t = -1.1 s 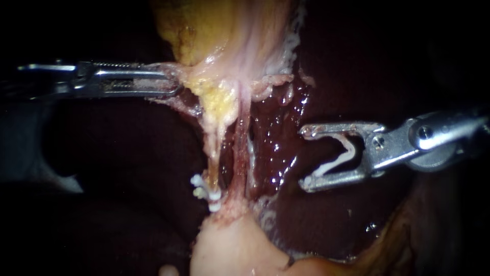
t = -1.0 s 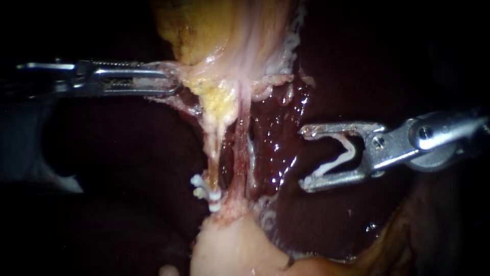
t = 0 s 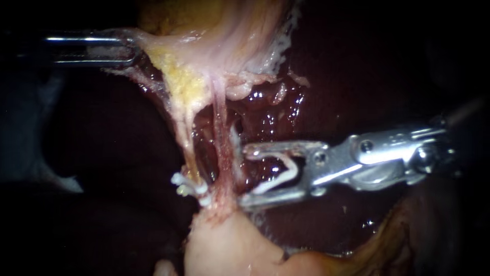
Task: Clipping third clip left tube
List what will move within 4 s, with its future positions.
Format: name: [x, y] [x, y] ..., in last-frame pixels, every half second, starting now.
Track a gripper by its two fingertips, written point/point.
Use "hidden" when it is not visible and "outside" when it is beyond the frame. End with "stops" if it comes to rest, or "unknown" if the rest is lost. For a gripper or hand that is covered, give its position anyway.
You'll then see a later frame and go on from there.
white surgical clip: [274, 172] [228, 160] [214, 143] [193, 141] [173, 139] [167, 140] [163, 143] hidden hidden
right gripper: [246, 151]/[240, 202] [200, 139]/[188, 189] [190, 125]/[179, 167] [168, 123]/[158, 164] [146, 122]/[138, 161] [142, 125]/[129, 159] [139, 130]/[125, 160] [131, 138]/[126, 147] [129, 136]/[126, 143]

